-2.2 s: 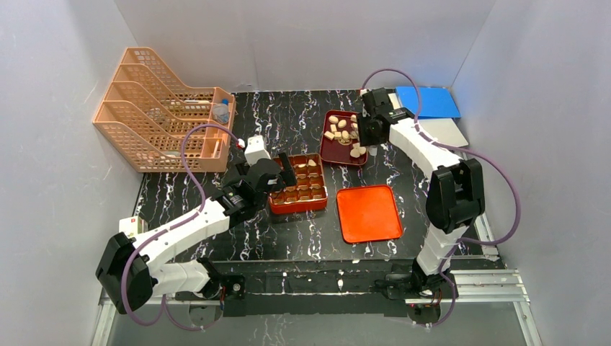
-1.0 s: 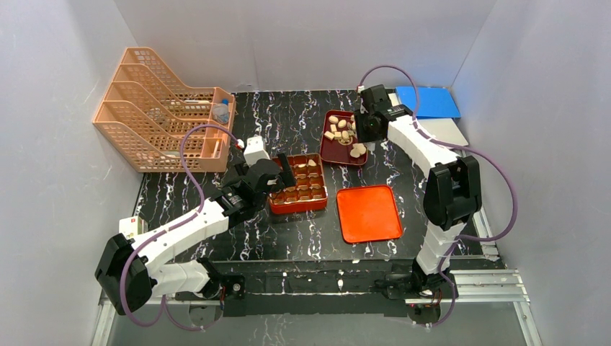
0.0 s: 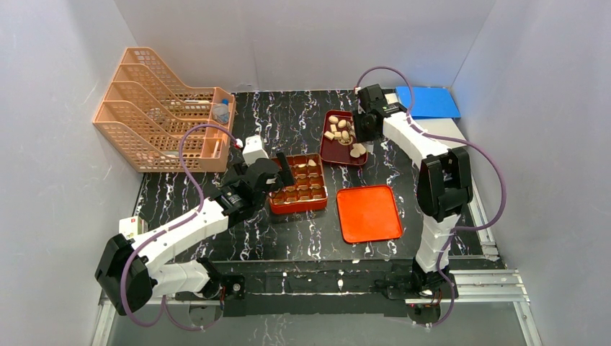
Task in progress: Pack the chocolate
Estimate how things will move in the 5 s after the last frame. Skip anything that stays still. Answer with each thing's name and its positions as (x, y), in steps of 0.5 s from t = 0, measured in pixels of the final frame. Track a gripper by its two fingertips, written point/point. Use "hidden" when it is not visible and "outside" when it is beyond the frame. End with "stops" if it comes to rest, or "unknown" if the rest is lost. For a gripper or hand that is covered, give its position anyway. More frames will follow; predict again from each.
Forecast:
white oval chocolate: (352, 126) (351, 123) (346, 119) (319, 130) (300, 149) (290, 160) (288, 157) (289, 158) (289, 158) hidden hidden
robot's left gripper: (263, 174)/(289, 167) (262, 173)/(288, 166) (260, 173)/(286, 165) (258, 170)/(284, 162) (254, 166)/(281, 157) stops
robot's right gripper: (358, 140)/(368, 138) (359, 139)/(368, 138) (361, 133)/(370, 131) (328, 147)/(338, 144) (307, 168)/(316, 163) (304, 175)/(313, 170) (303, 173)/(312, 167) (304, 173)/(312, 167) (302, 172)/(311, 166) (302, 172)/(311, 165) (305, 169)/(312, 164)

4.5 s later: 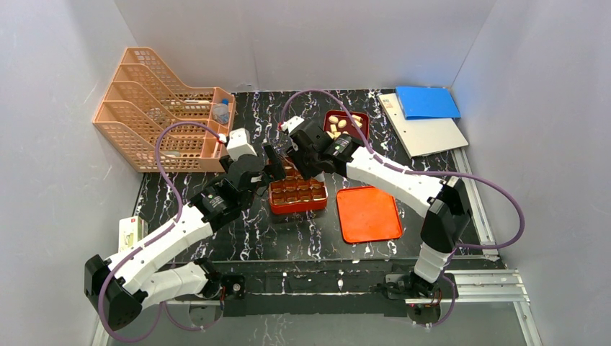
robot's right gripper: (302, 172)/(311, 165) (306, 169)/(312, 164) (345, 135)/(352, 133) (365, 135)/(375, 134) (365, 132)/(376, 131) (370, 131)/(380, 129) (367, 134)/(377, 133) stops

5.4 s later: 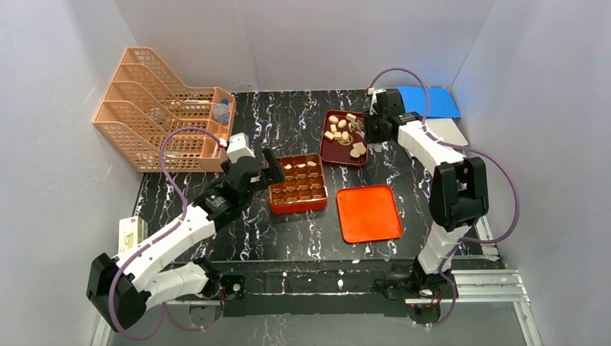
white rounded chocolate: (351, 127) (351, 125) (354, 124) hidden hidden hidden (339, 123) (308, 143) (288, 159) hidden hidden
robot's right gripper: (365, 138)/(374, 137) (363, 138)/(372, 137) (363, 138)/(371, 137) (360, 141)/(369, 139) (362, 138)/(371, 136) (363, 135)/(371, 133) (351, 135)/(360, 132) (319, 159)/(328, 155) (301, 180)/(309, 174) (292, 174)/(300, 168) (291, 177)/(298, 171)

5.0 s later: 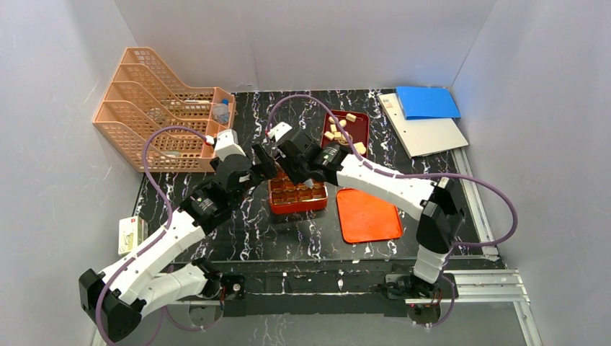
robot's right gripper: (291, 176)/(298, 170) (287, 170)/(295, 164) (286, 171)/(293, 165) (285, 171)/(293, 165) (288, 174)/(295, 167) (288, 174)/(295, 168) (289, 175)/(296, 169) (291, 167)/(299, 161) (308, 158)/(317, 153) (356, 148)/(365, 146) (357, 148)/(366, 147)

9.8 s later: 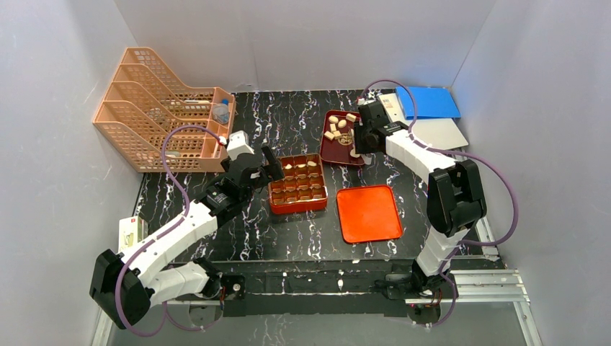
white chocolate piece: (346, 136) (346, 136) (346, 135) (348, 129) (343, 128) (330, 133) (315, 158) (312, 166) stops
robot's right gripper: (358, 149)/(367, 148) (357, 148)/(366, 147) (358, 147)/(367, 146) (358, 143)/(367, 143) (358, 137)/(368, 136) (336, 155)/(346, 152) (327, 184)/(336, 180) (330, 190)/(340, 186) stops

